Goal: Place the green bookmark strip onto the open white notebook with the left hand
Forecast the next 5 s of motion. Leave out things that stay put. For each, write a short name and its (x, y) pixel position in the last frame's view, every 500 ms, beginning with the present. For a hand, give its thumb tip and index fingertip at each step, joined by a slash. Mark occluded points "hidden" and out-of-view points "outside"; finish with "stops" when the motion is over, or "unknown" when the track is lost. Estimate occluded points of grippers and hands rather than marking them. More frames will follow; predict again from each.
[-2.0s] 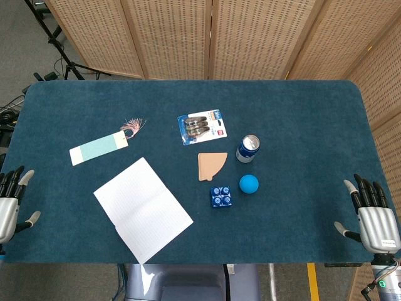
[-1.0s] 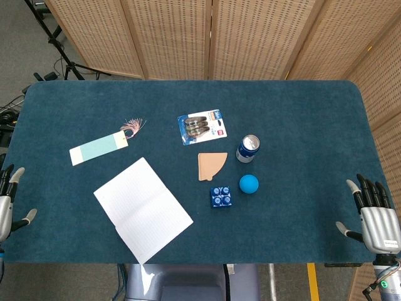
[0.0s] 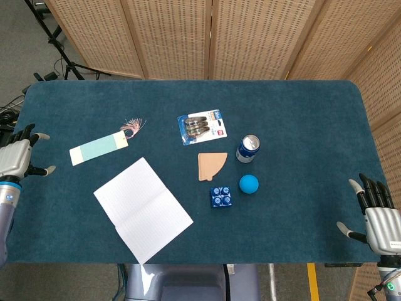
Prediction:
left robot hand: (54, 167)/(49, 137) (68, 156)/(61, 131) (81, 159)/(75, 137) (85, 157)/(79, 137) (89, 156)/(83, 137) (94, 158)/(88, 138) (95, 159)/(90, 138) (97, 158)/(93, 138) (99, 159)/(95, 138) stops
right robot hand: (338, 223)/(350, 180) (340, 223)/(352, 179) (341, 222)/(355, 179) (338, 223)/(351, 180) (338, 223)/(351, 179) (339, 222)/(353, 179) (341, 221)/(354, 178) (341, 221)/(357, 178) (342, 220)/(359, 176) stops

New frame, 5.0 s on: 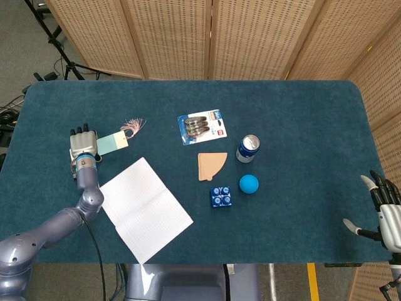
green bookmark with pink tassel: (99, 148) (99, 146) (105, 141) (110, 150) (118, 164) (127, 172) (126, 182) (126, 189) (128, 191) (130, 195) (135, 202)
left robot hand: (100, 159)/(96, 140) (99, 158)/(96, 138) (104, 155)/(102, 133) (109, 165)/(107, 141) (117, 178)/(117, 154) (125, 186)/(125, 162) (125, 196)/(125, 170) (125, 203)/(124, 177) (127, 205)/(127, 179) (129, 208)/(129, 182) (131, 210)/(130, 181)
right robot hand: (344, 219)/(362, 176) (345, 219)/(362, 176) (346, 219)/(364, 176) (345, 220)/(364, 176) (346, 221)/(366, 177) (349, 221)/(369, 177) (352, 222)/(373, 178) (354, 222)/(376, 178) (355, 222)/(378, 177) stops

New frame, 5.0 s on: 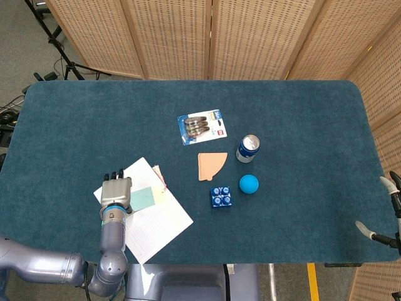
left robot hand: (132, 212)/(130, 183) (128, 182)/(132, 156) (128, 184)/(143, 164) (131, 206)/(151, 188) (135, 215)/(156, 199) (134, 217)/(154, 202) (132, 216)/(150, 201) (130, 213)/(146, 197) (131, 210)/(148, 194) (133, 208)/(149, 190) (129, 204)/(146, 185)

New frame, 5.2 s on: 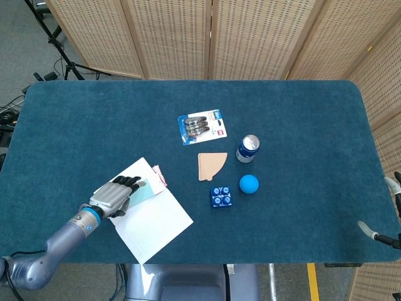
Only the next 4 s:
left robot hand: (127, 203)/(145, 183) (109, 215)/(126, 196) (104, 218)/(120, 200) (106, 220)/(121, 204) (110, 223)/(126, 207) (110, 226)/(127, 209) (109, 227)/(125, 210) (106, 211)/(121, 189) (103, 191)/(115, 161)

